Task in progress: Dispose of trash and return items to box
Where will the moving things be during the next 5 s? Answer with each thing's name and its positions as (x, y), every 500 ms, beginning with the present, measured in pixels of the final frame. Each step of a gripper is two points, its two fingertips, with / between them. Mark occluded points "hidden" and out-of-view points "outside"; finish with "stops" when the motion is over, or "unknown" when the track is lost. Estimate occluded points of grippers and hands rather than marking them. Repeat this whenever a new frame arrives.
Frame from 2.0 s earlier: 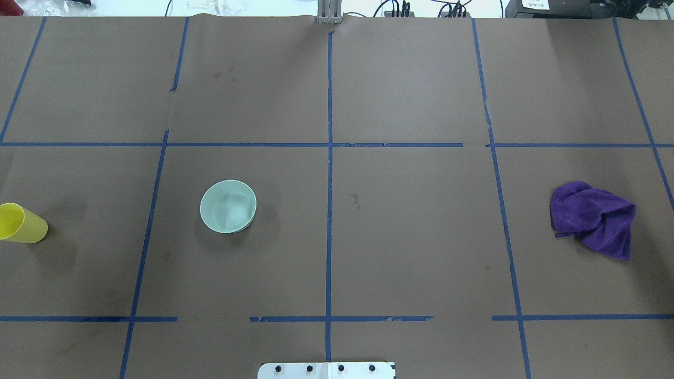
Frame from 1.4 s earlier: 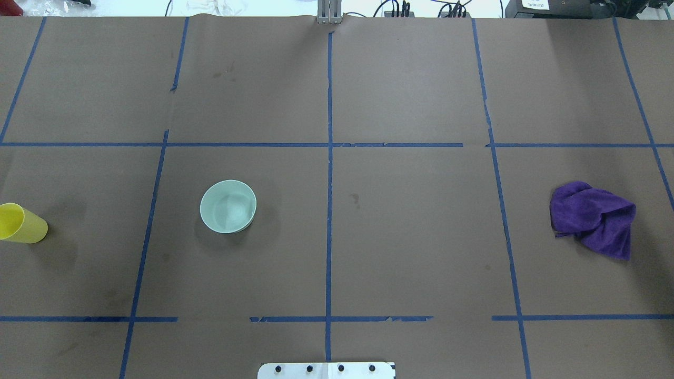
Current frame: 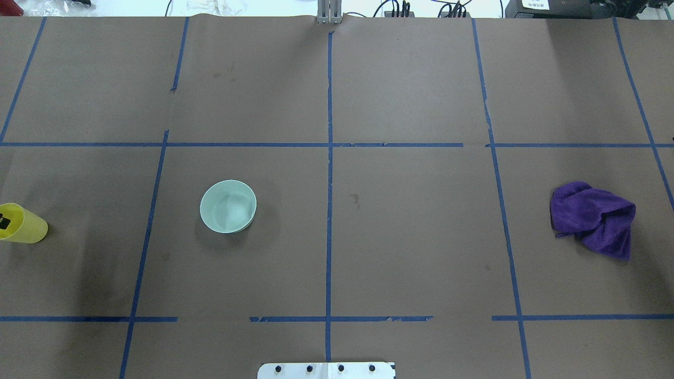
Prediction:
yellow cup: (20, 223) (15, 200) (9, 177) hidden hidden hidden hidden hidden hidden hidden hidden
left gripper: (8, 222)/(4, 227) outside outside outside outside outside outside outside outside outside (43, 148)/(38, 153)
right gripper: outside outside outside outside (667, 136)/(673, 142) (655, 143)/(671, 147) (632, 154)/(664, 156) (615, 168)/(658, 169) (609, 185)/(651, 185) (603, 198)/(641, 198) (600, 200)/(630, 201)

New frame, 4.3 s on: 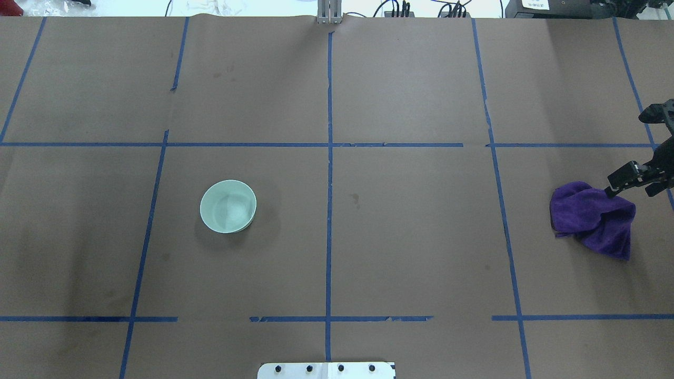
pale green bowl: (227, 206) (227, 206) (227, 206) (227, 206) (227, 206) (231, 200) (209, 162) (115, 123) hidden hidden hidden
purple cloth: (594, 219) (594, 219) (595, 208) (605, 190) (671, 144) hidden hidden hidden hidden hidden hidden
left gripper: outside (11, 139)/(8, 145) (108, 165)/(97, 169) (209, 193)/(189, 196) (231, 210)/(210, 216) (223, 203)/(212, 210) (195, 164)/(188, 172) (101, 123)/(94, 129) outside outside outside
right gripper: (607, 194)/(648, 194) (597, 204)/(633, 204) (608, 191)/(628, 192) (619, 176)/(626, 178) outside outside outside outside outside outside outside

